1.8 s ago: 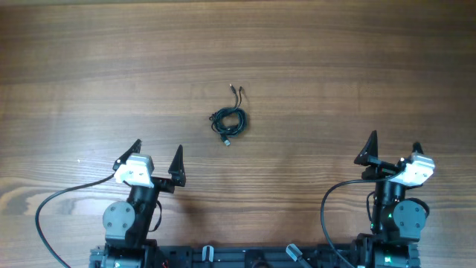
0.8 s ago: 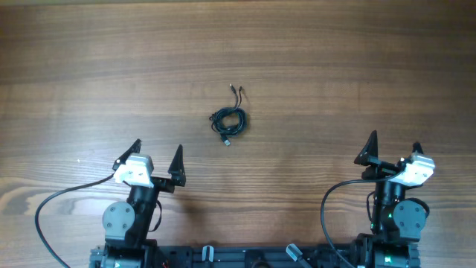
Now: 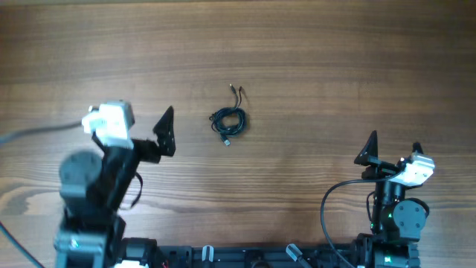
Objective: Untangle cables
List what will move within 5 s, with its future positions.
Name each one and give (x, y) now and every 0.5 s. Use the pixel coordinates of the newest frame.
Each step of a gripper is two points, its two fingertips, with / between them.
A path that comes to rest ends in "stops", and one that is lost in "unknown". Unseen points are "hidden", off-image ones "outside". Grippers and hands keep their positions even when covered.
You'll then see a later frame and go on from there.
black cable bundle: (230, 120) (230, 120) (230, 120) (224, 116) (217, 113) (212, 118) (209, 128) (213, 129) (222, 132) stops
robot's left gripper: (126, 101)/(171, 108) (173, 93)/(205, 90) (215, 100)/(232, 106) (219, 101)/(230, 115) (211, 86)/(212, 86) (186, 126)/(216, 111) (184, 132)/(207, 120) (194, 121)/(196, 117) (216, 115)/(216, 115) (222, 138)/(225, 138) (201, 118)/(234, 112)

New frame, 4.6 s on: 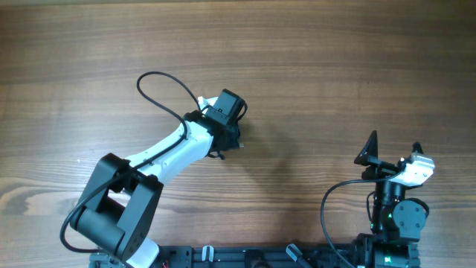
black cable bundle: (225, 134) (225, 133) (225, 132) (219, 124) (220, 117) (235, 123) (238, 122) (241, 121) (241, 115) stops
robot's left gripper: (215, 140)/(224, 138) (198, 120)/(221, 114) (205, 138)/(216, 136) (205, 139)/(205, 139) (198, 114)/(198, 114) (225, 122)/(225, 122) (217, 117)/(217, 117) (227, 116)/(230, 119) (190, 116)/(224, 107) (228, 120)/(232, 119) (243, 121)/(243, 121)
robot's right gripper: (375, 132)/(415, 143) (375, 132)/(415, 143) (375, 132)/(415, 143) (375, 132)/(415, 143) (375, 132)/(415, 143) (352, 133)/(365, 137) (312, 104)/(324, 100) (245, 120)/(246, 119) (247, 111)/(248, 110) stops

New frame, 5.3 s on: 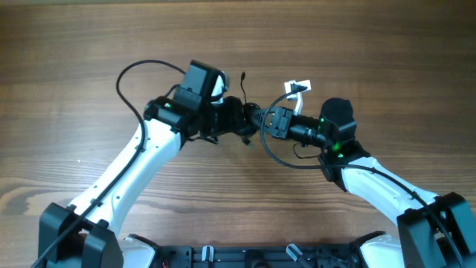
black cable bundle: (245, 117) (243, 116) (243, 116) (243, 116) (246, 127) (242, 145) (241, 149) (234, 152) (226, 157) (202, 119) (182, 120)
robot's left gripper: (235, 123)/(251, 118) (217, 129)/(224, 123) (234, 121)/(234, 121) (250, 123)/(251, 123) (233, 108)/(234, 107) (207, 127)/(223, 114) (220, 157)/(228, 152) (225, 153)/(235, 148) (220, 160)/(220, 160) (189, 125)/(189, 125) (170, 109)/(170, 109)
robot's right gripper: (249, 114)/(249, 114) (249, 112)/(249, 112) (249, 112)/(249, 112) (249, 112)/(249, 112) (249, 111)/(250, 111) (259, 104)/(268, 107) (284, 100)/(294, 103) (284, 100)/(294, 103) (286, 111)/(296, 116) (268, 118)/(284, 123) (232, 137)/(251, 131)

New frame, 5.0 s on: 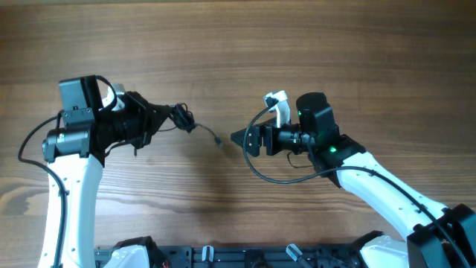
black cable bundle: (181, 121) (185, 118) (193, 119) (183, 118) (206, 119) (225, 120) (239, 123) (237, 130) (234, 139) (220, 130) (221, 126)
robot's left gripper: (170, 111)/(170, 111) (171, 108)/(171, 108) (186, 111)/(186, 111) (159, 95)/(159, 95) (186, 94)/(186, 94) (236, 126)/(236, 126) (229, 115)/(245, 124) (214, 115)/(235, 125) (233, 127)/(234, 127) (203, 109)/(203, 108) (205, 114)/(205, 114)
robot's right gripper: (232, 136)/(252, 129) (188, 145)/(210, 135) (192, 130)/(192, 130) (199, 160)/(200, 160) (241, 120)/(256, 109) (243, 129)/(244, 105) (249, 116)/(249, 116) (248, 123)/(248, 123) (247, 135)/(248, 132) (226, 144)/(240, 131) (234, 125)/(234, 125)

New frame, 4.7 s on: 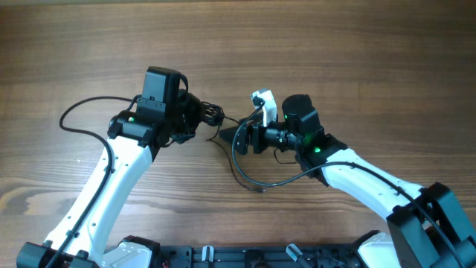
black cable bundle: (216, 125) (226, 128) (239, 127) (233, 127) (218, 129) (211, 121) (210, 126) (217, 130) (215, 130) (210, 130) (210, 132)
robot's left gripper: (202, 113)/(202, 112) (208, 111)/(208, 111) (244, 118)/(244, 118) (227, 105)/(227, 105) (204, 128)/(204, 128) (194, 121)/(194, 120) (199, 110)/(199, 109) (203, 127)/(203, 127) (210, 130)/(210, 130) (176, 122)/(176, 121) (186, 130)/(186, 129)
robot's right gripper: (221, 132)/(239, 122) (237, 132)/(237, 132) (235, 129)/(235, 129) (247, 114)/(261, 114) (220, 139)/(237, 135) (243, 136)/(243, 136) (231, 149)/(246, 139) (210, 162)/(236, 146) (228, 146)/(228, 146) (242, 157)/(256, 152) (203, 160)/(217, 146)

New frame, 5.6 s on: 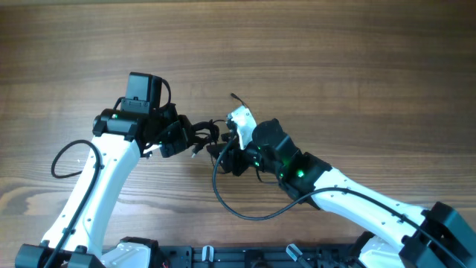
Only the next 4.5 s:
black cable bundle: (209, 133) (205, 131) (187, 125) (195, 128) (204, 131) (206, 133) (183, 128) (196, 134) (196, 121) (212, 118)
robot's left gripper: (194, 133)/(194, 133) (203, 128)/(203, 128) (169, 124)/(169, 123) (186, 130)/(186, 130) (198, 134)/(197, 134) (204, 131)/(203, 131) (165, 121)/(165, 121) (191, 135)/(191, 134) (185, 114)/(185, 113) (193, 104)/(193, 103)
robot's right gripper: (209, 147)/(222, 137) (217, 145)/(217, 145) (220, 172)/(223, 169) (210, 153)/(219, 143) (212, 144)/(222, 134) (212, 149)/(212, 149) (231, 173)/(236, 168) (208, 159)/(217, 149) (226, 157)/(226, 157) (222, 145)/(236, 130)

